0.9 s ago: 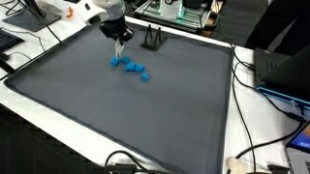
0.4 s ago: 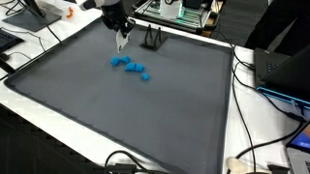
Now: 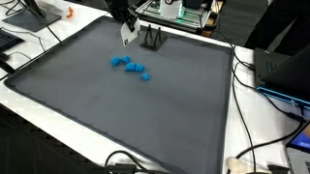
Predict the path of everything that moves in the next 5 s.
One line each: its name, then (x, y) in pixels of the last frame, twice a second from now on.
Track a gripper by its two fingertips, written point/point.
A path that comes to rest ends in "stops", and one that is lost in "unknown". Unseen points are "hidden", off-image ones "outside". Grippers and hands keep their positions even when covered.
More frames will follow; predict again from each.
white dough scraper: (130, 32) (140, 28) (149, 25) (152, 29) (151, 32) (150, 34) (148, 36) stops
gripper: (130, 30)/(132, 31) (140, 27)/(141, 28) (149, 25)/(150, 26) (153, 29)/(153, 30) (152, 33)/(152, 34) (151, 35)/(151, 36) (149, 37)/(149, 38) stops

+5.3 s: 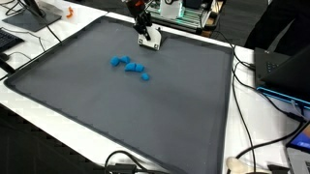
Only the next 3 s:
gripper: (151, 37)/(149, 40) (152, 31)/(146, 39) (151, 27)/(144, 35) (147, 22)/(140, 29) (137, 15)/(137, 22) (128, 5)/(136, 14) (121, 8)/(139, 16)

